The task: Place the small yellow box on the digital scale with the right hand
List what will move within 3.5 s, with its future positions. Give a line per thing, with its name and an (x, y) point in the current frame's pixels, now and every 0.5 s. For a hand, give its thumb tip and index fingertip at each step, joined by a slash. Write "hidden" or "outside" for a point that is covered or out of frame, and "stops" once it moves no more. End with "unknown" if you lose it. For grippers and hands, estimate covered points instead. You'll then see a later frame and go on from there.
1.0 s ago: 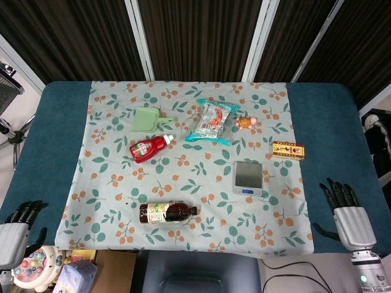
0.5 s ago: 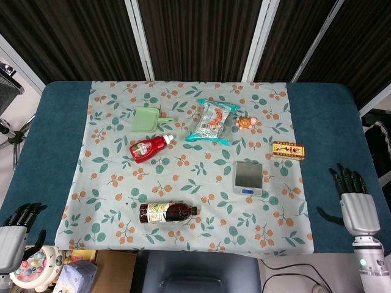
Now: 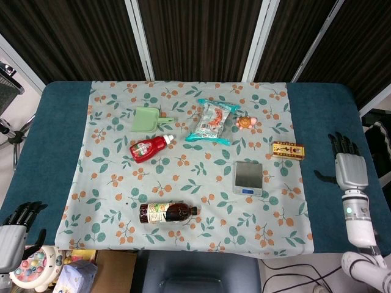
small yellow box: (288, 151) (288, 151) (288, 151) (287, 153) (277, 148) (254, 174) stops
right robot hand: (315, 171)/(329, 135) (298, 158)/(308, 125) (289, 159)/(299, 133) (285, 161)/(293, 143) (274, 157)/(283, 139) (254, 184)/(257, 163) (256, 185)/(258, 164) (259, 188)/(259, 158)

